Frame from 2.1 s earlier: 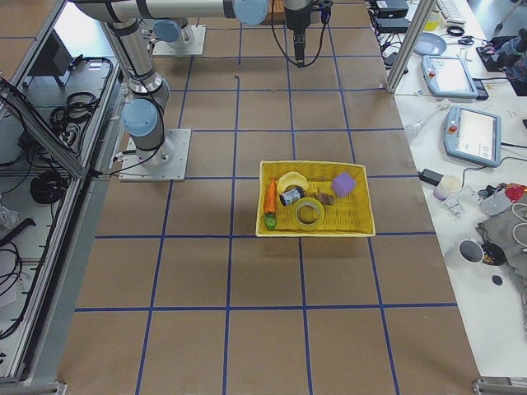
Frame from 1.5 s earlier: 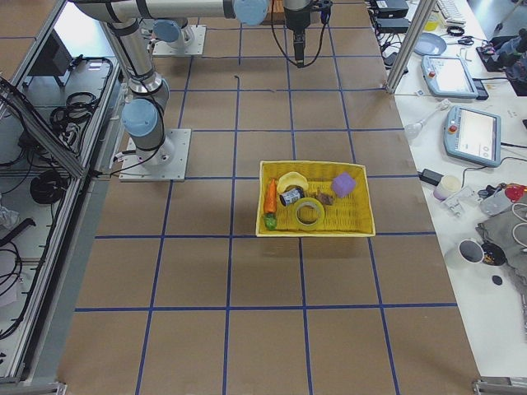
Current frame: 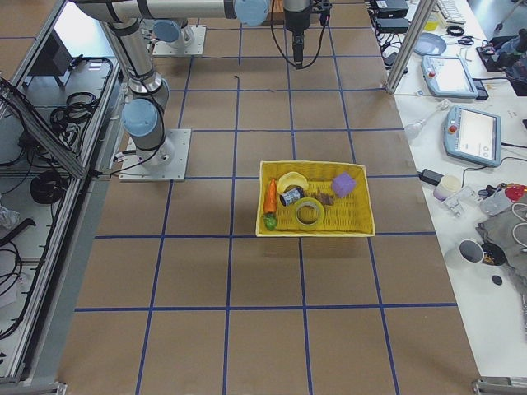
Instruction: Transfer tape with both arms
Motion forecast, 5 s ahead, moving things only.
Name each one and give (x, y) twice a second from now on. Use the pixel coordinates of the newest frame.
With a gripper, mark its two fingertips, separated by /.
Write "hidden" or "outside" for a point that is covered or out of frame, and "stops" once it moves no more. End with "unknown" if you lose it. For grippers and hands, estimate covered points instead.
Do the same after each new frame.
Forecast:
yellow tape roll: (308, 214) (308, 214) (308, 214) (308, 214) (308, 214) (308, 214) (308, 214) (308, 214) (310, 209) (314, 203) (319, 188)
robot's right gripper: (300, 52)/(299, 68) (299, 51)/(298, 68) (299, 51)/(298, 68) (300, 54)/(300, 70) (303, 82)/(310, 100) (301, 150)/(316, 169) (306, 205)/(328, 219) (312, 217)/(333, 227) (310, 213)/(328, 221) (320, 216)/(326, 218) (333, 188)/(339, 190)

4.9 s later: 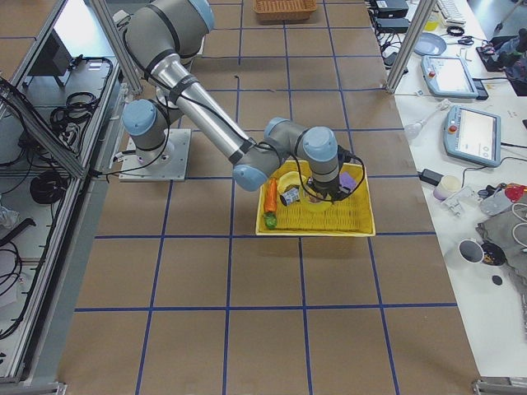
yellow tape roll: (316, 197) (329, 158) (343, 119) (329, 92) (303, 80) (280, 78) (273, 84) stops
robot's left gripper: outside outside outside outside outside outside outside outside outside outside/(291, 2) (292, 38)/(293, 49)
robot's right gripper: (328, 197)/(334, 199) (351, 154)/(357, 156) (357, 117)/(361, 120) (341, 95)/(343, 98) (304, 83)/(306, 86) (283, 82)/(284, 86) (274, 88)/(275, 91) (281, 77)/(284, 87) (301, 56)/(305, 70) (302, 44)/(306, 60) (302, 49)/(305, 65)

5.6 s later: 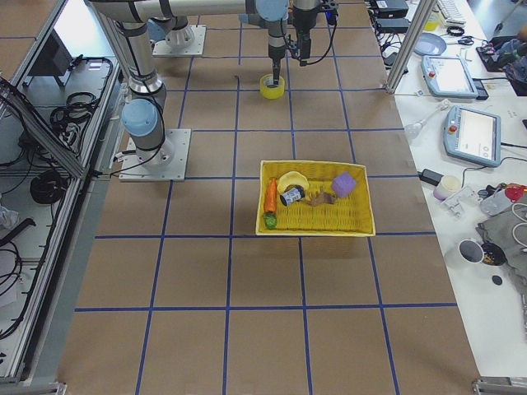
yellow tape roll: (273, 86) (276, 86) (279, 76) (285, 45) (291, 13) hidden hidden hidden hidden hidden hidden
robot's left gripper: (277, 71)/(277, 83) (277, 76)/(275, 85) (282, 72)/(282, 74) (294, 42)/(295, 45) (298, 6)/(299, 8) outside outside outside outside outside outside

